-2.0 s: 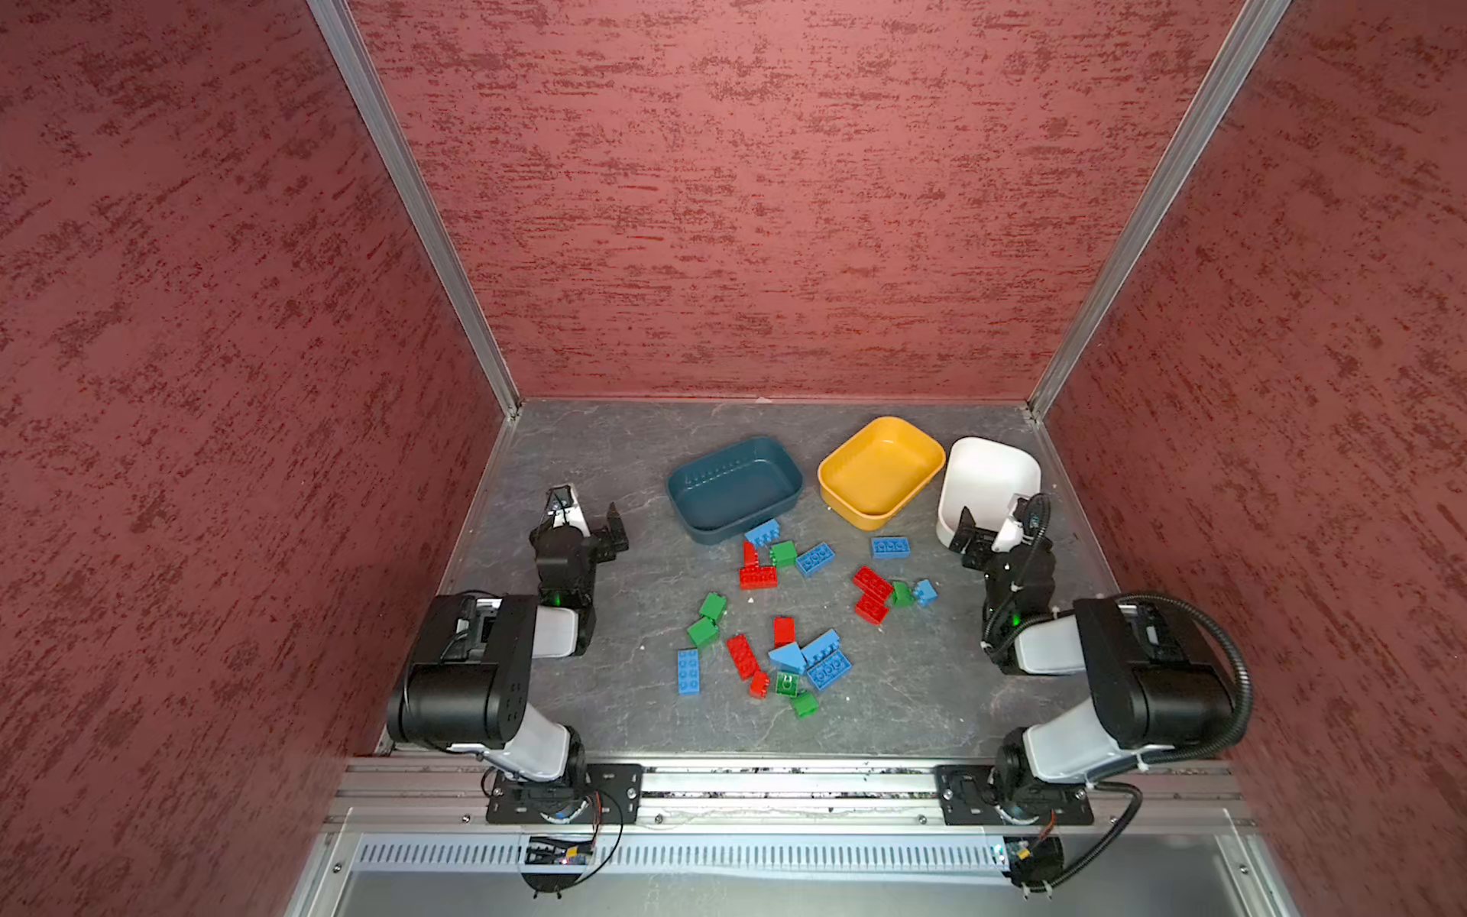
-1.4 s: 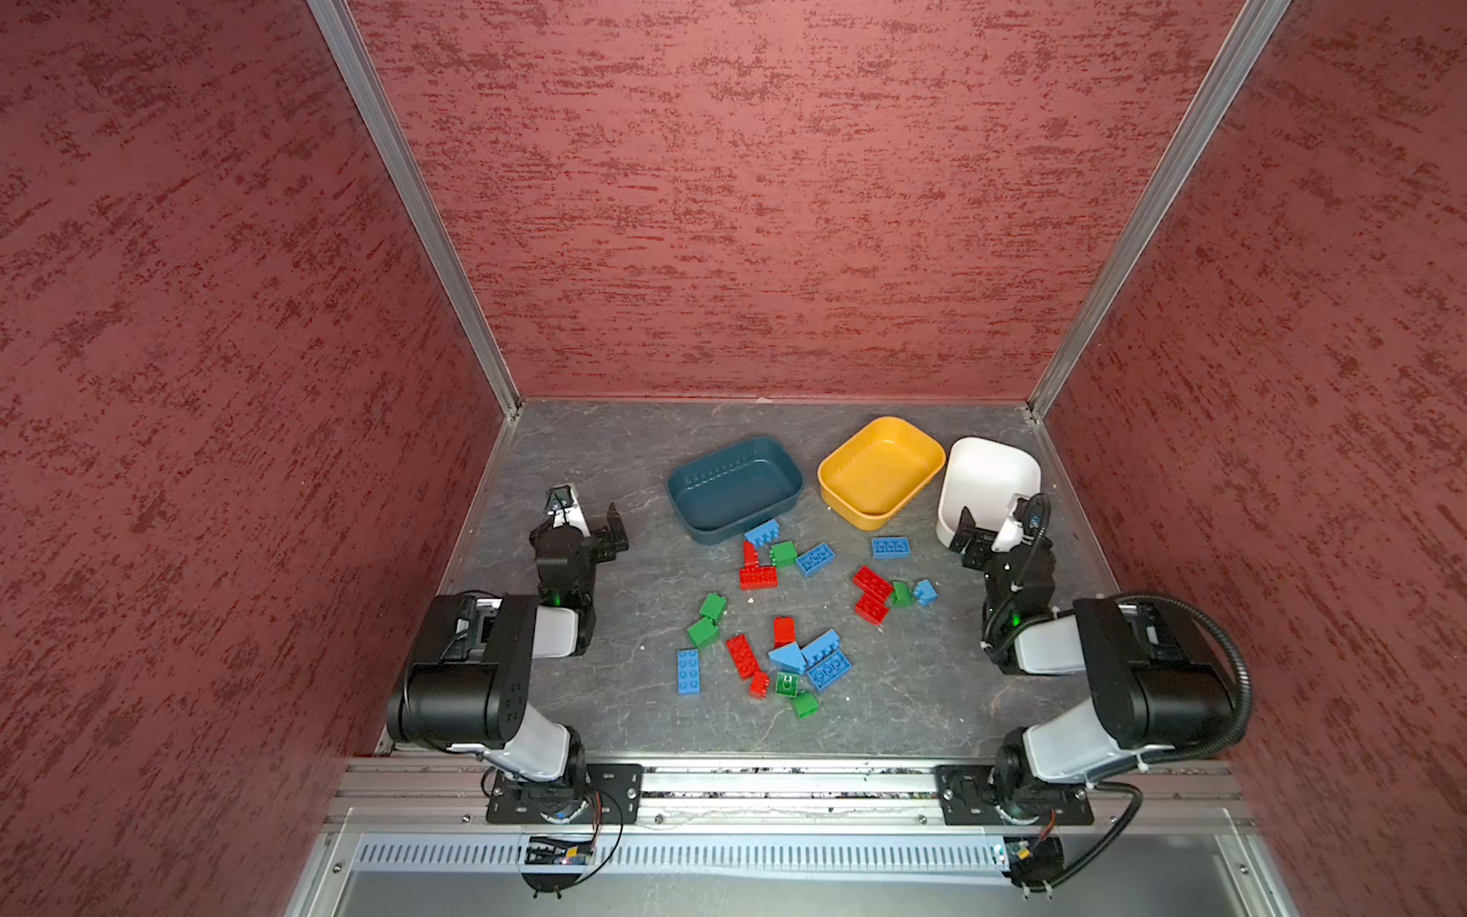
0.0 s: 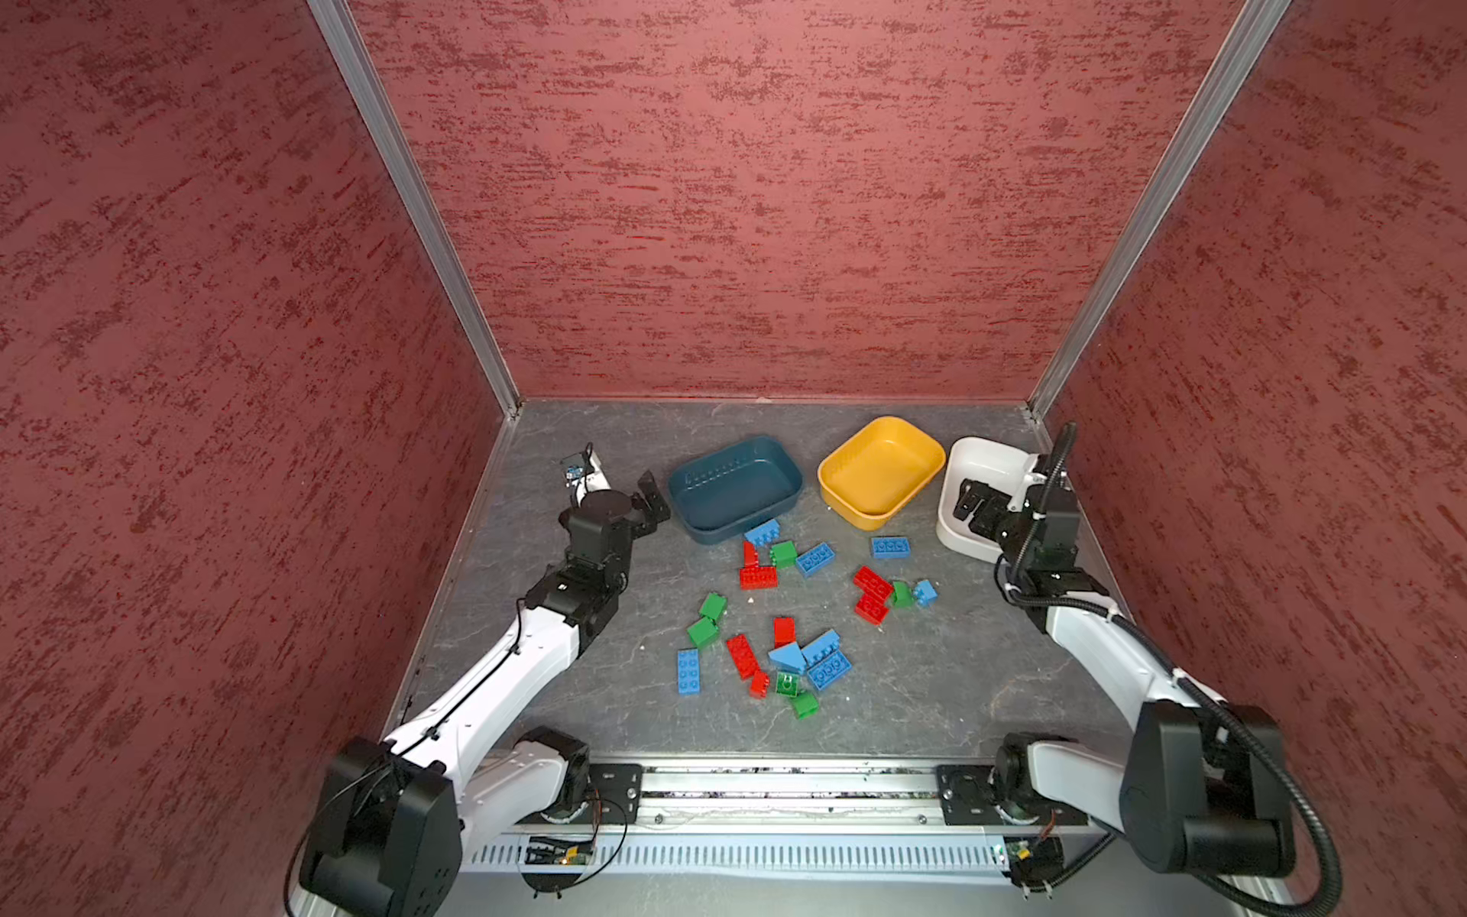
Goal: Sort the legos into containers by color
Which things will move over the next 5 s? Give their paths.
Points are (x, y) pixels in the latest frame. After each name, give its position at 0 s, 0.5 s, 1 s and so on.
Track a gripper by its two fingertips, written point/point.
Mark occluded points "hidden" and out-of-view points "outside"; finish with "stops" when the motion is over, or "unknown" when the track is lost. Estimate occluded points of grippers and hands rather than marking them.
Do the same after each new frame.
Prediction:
small blue brick: (924, 591) (925, 594) (927, 596) (928, 598) hidden (972, 495) hidden hidden (958, 493) stops
robot's left gripper: (593, 495)/(648, 475) (626, 563)/(673, 533) (656, 566)/(703, 539) (671, 570)/(720, 545) (666, 586)/(716, 562) (665, 601)/(715, 576) (674, 602)/(725, 579) (706, 575)/(756, 554) (718, 575)/(768, 556) (730, 577)/(782, 561) (750, 574)/(803, 563)
robot's right gripper: (964, 482)/(1013, 504) (930, 555)/(963, 573) (917, 586)/(939, 594) (919, 584)/(932, 588) (941, 508)/(953, 513) (989, 453)/(1000, 459) (936, 473)/(978, 487) (874, 535)/(924, 538) (868, 548)/(912, 547) (874, 547)/(907, 546) (887, 531)/(921, 530)

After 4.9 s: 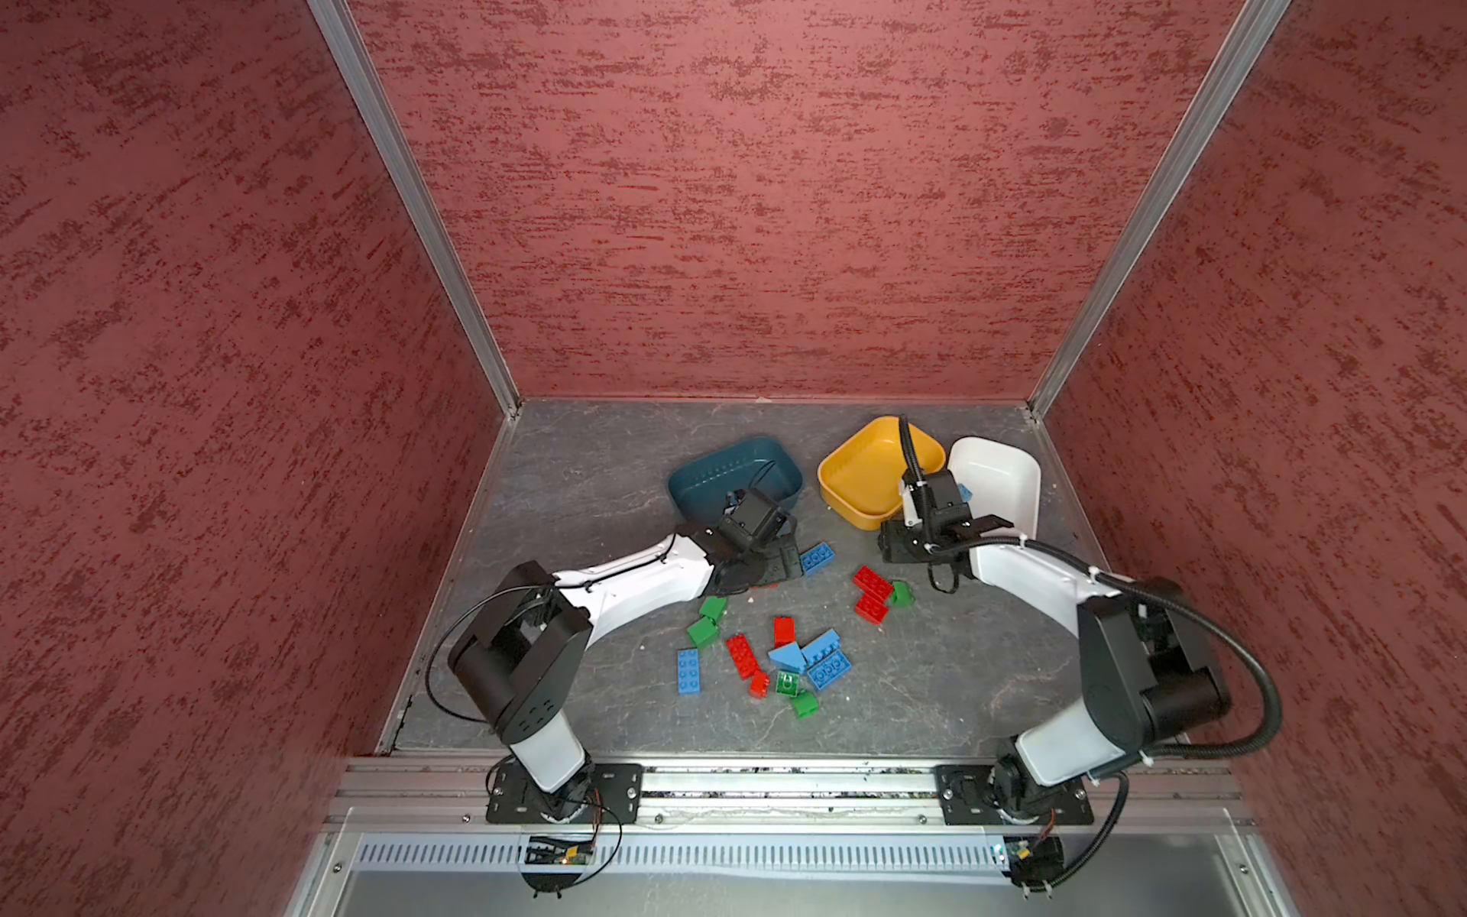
long red brick: (871, 582) (874, 584) (875, 585) (873, 585) (873, 587) (873, 587) (856, 585) (833, 582) (828, 582) (828, 582) (832, 554)
robot's left gripper: (743, 575)/(795, 562) (787, 561)/(839, 558) (816, 559)/(870, 565) (814, 561)/(868, 568) (840, 561)/(875, 568) (851, 571)/(875, 578) (840, 577)/(853, 580) (792, 573)/(820, 574) (710, 551)/(762, 536) (682, 547)/(735, 527) (666, 547)/(720, 527)
robot's right gripper: (880, 542)/(913, 541) (944, 500)/(977, 510) (977, 495)/(1009, 510) (970, 494)/(1016, 515) (954, 488)/(1005, 508) (954, 493)/(1004, 514) (949, 493)/(999, 513) (864, 537)/(909, 530) (823, 600)/(844, 575) (821, 598)/(833, 579) (828, 576)/(837, 562)

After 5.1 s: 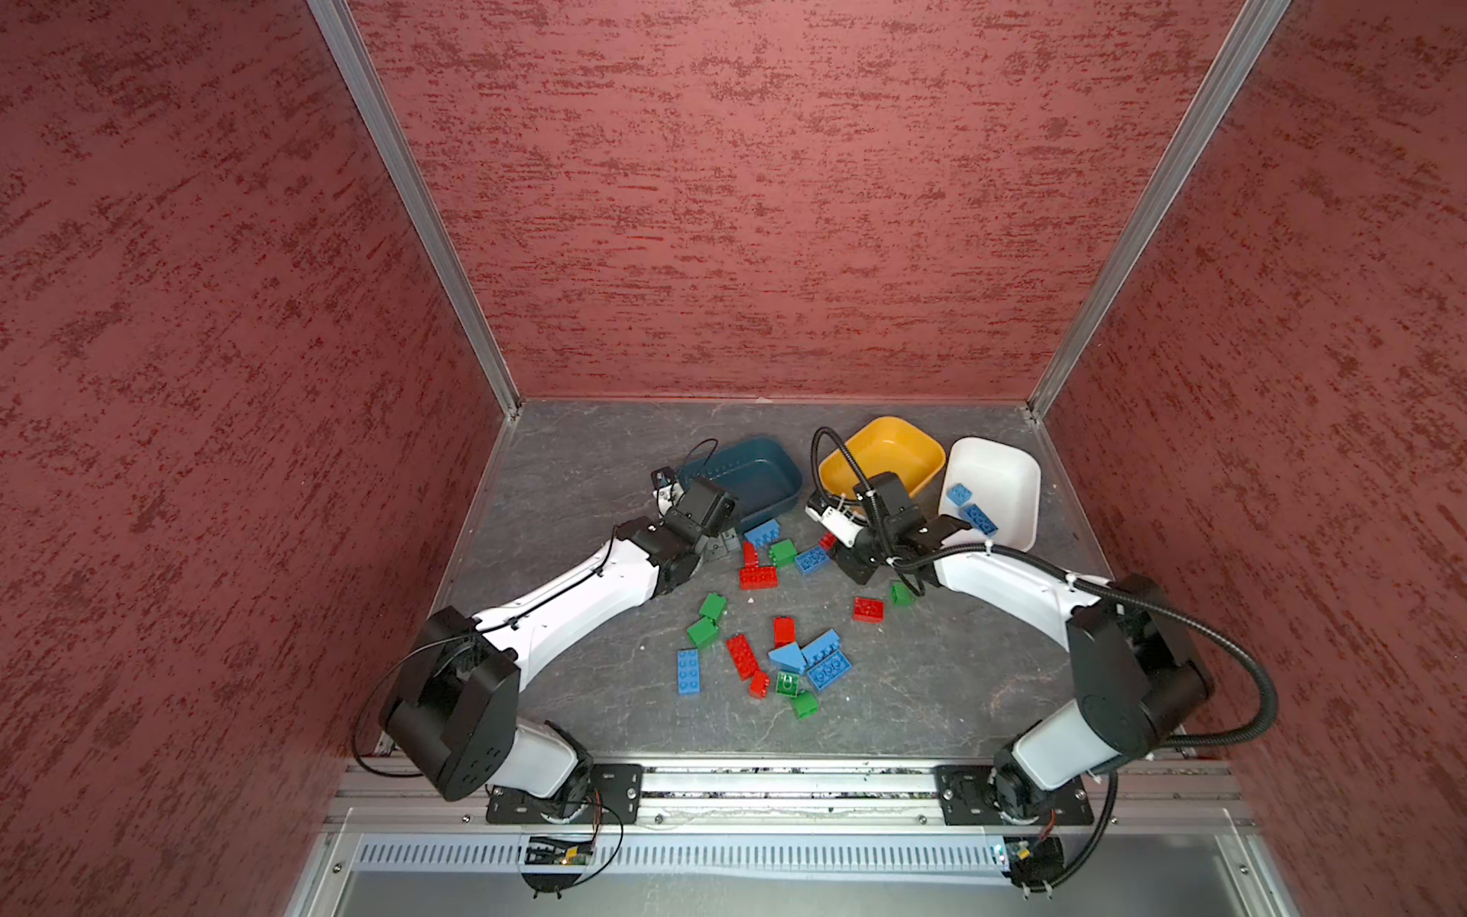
long red brick: (834, 543) (873, 454) hidden (857, 477) (857, 477) (857, 477) (857, 477) (857, 477) (857, 477) (857, 477) hidden
long red brick: (759, 578) (759, 578) (759, 578) (759, 578) hidden hidden hidden hidden hidden (745, 486) (745, 486)
robot's left gripper: (666, 547)/(719, 527) (662, 556)/(714, 536) (679, 569)/(732, 557) (725, 567)/(777, 565) (735, 586)/(780, 585) (742, 585)/(776, 584) (747, 553)/(783, 552) (735, 473)/(769, 467) (721, 462)/(752, 455) (725, 467)/(761, 459) (719, 464)/(768, 455)
robot's right gripper: (831, 554)/(841, 541) (863, 462)/(878, 461) (861, 447)/(876, 451) (856, 449)/(902, 465) (864, 457)/(911, 473) (867, 456)/(914, 472) (872, 456)/(920, 473) (874, 459)/(922, 476) (874, 460)/(922, 477) (860, 476)/(908, 488) (819, 521)/(864, 508)

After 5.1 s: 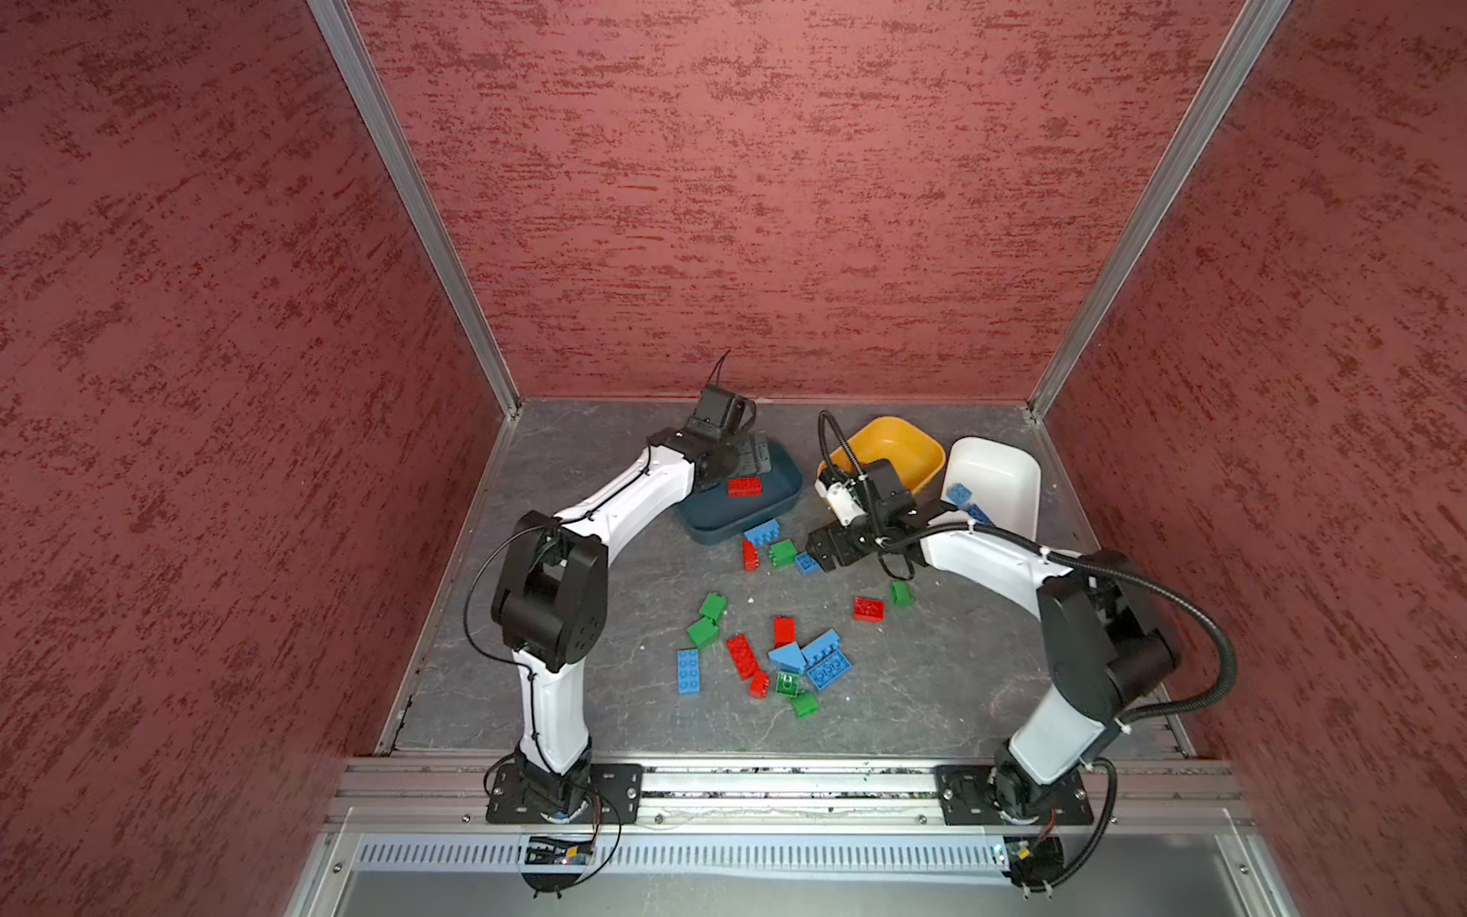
long blue brick: (814, 557) hidden hidden hidden hidden hidden (965, 502) (965, 502) (965, 502) hidden (965, 502)
robot's left gripper: (715, 464)/(764, 454) (694, 484)/(744, 471) (671, 488)/(721, 470) (654, 493)/(705, 474) (669, 492)/(721, 477) (708, 495)/(759, 488) (750, 517)/(802, 525) (761, 544)/(813, 547) (762, 549)/(814, 548) (769, 558)/(808, 557) (776, 556)/(801, 555)
robot's right gripper: (810, 549)/(851, 528) (794, 569)/(830, 541) (797, 573)/(827, 548) (803, 568)/(828, 547) (841, 513)/(872, 501) (942, 477)/(975, 489) (970, 478)/(1004, 496) (965, 473)/(1014, 500) (941, 474)/(989, 493) (900, 470)/(946, 479) (856, 456)/(884, 462)

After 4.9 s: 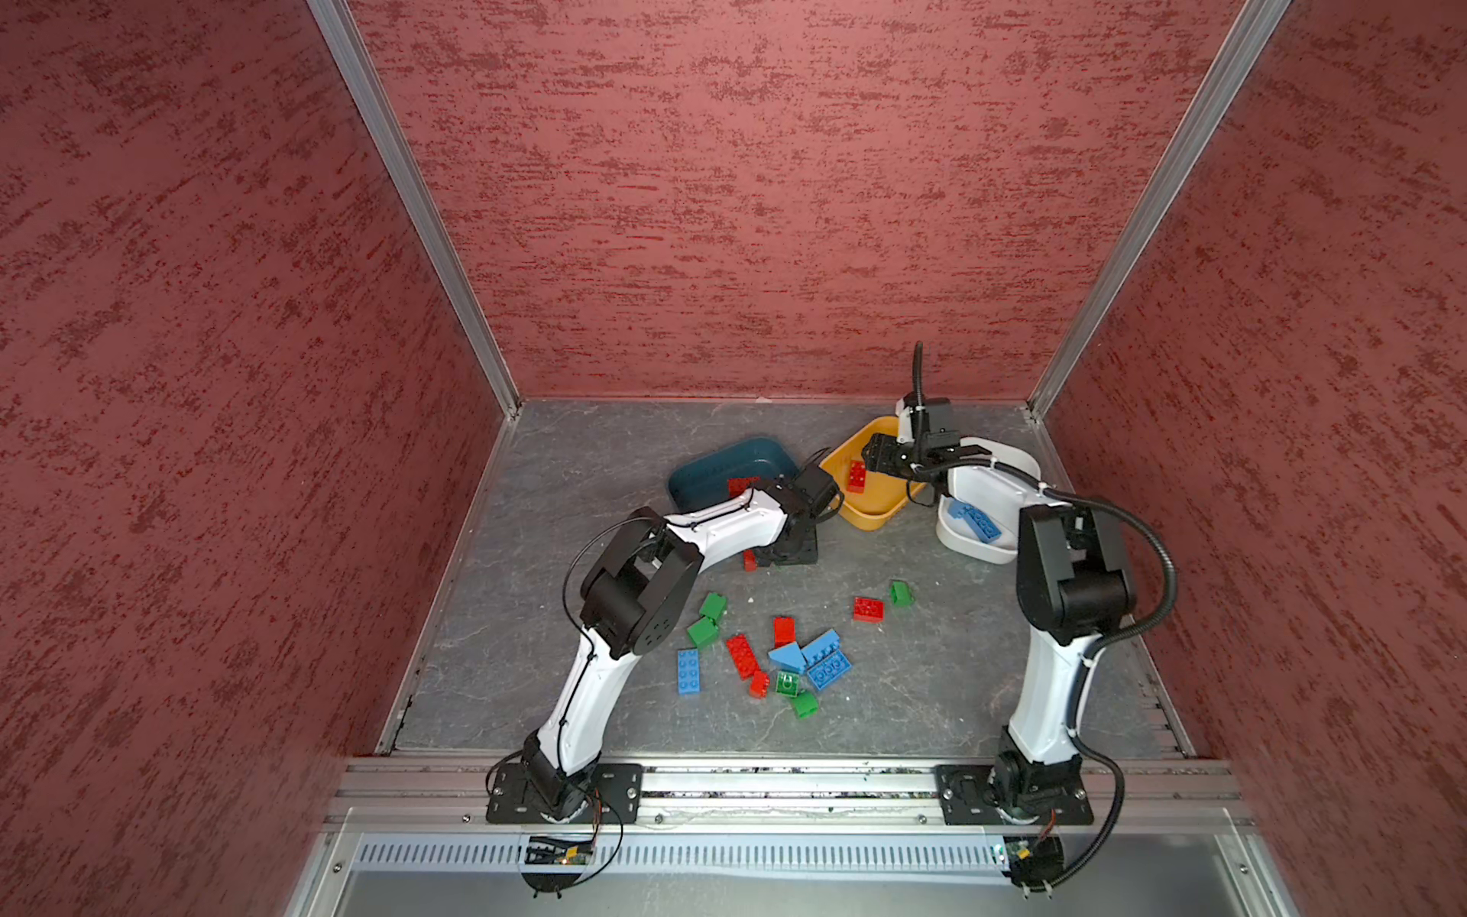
long red brick: (857, 477) hidden hidden (795, 445) hidden hidden hidden hidden hidden hidden hidden
robot's left gripper: (774, 557)/(802, 555) (774, 560)/(799, 560) (773, 556)/(798, 556) (778, 549)/(802, 548) (799, 519)/(824, 519) (844, 473)/(867, 473) (841, 467)/(887, 466) (833, 471)/(881, 469) (818, 485)/(866, 483) (809, 486)/(857, 484) (786, 518)/(836, 520)
robot's right gripper: (864, 452)/(893, 458) (850, 474)/(873, 478) (857, 464)/(871, 466) (791, 444)/(802, 445) (818, 431)/(857, 439) (911, 477)/(958, 499) (897, 565)/(938, 583) (890, 597)/(917, 606) (888, 595)/(911, 598) (891, 583)/(909, 584) (866, 502)/(883, 505)

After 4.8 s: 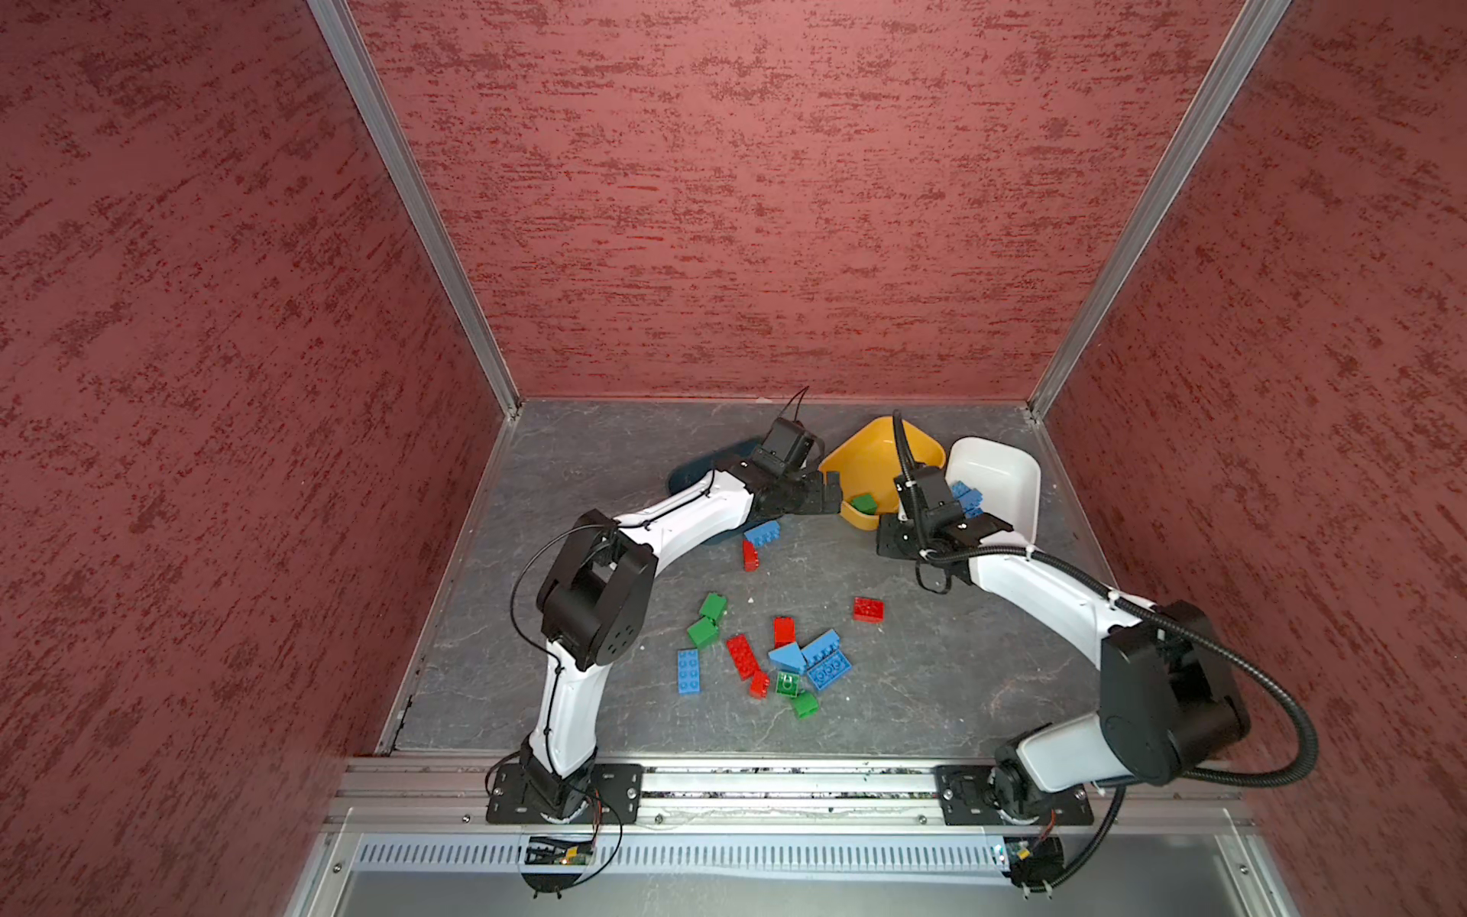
short red brick: (869, 610) (869, 610) (869, 610) (869, 610) (869, 610) (850, 590) hidden hidden (727, 511) stops
robot's left gripper: (792, 498)/(841, 497) (791, 538)/(840, 546) (826, 558)/(867, 588) (861, 588)/(882, 635) (875, 605)/(884, 631) (860, 599)/(868, 613) (783, 482)/(798, 485) (731, 473)/(746, 470) (694, 489)/(741, 474) (663, 512)/(712, 491) (645, 536)/(692, 511)
robot's right gripper: (880, 534)/(897, 536) (861, 484)/(877, 488) (852, 464)/(894, 480) (916, 478)/(958, 512) (931, 484)/(971, 520) (932, 493)/(972, 530) (936, 488)/(973, 526) (912, 499)/(951, 528) (822, 505)/(863, 510) (767, 531)/(809, 530) (757, 537)/(798, 529)

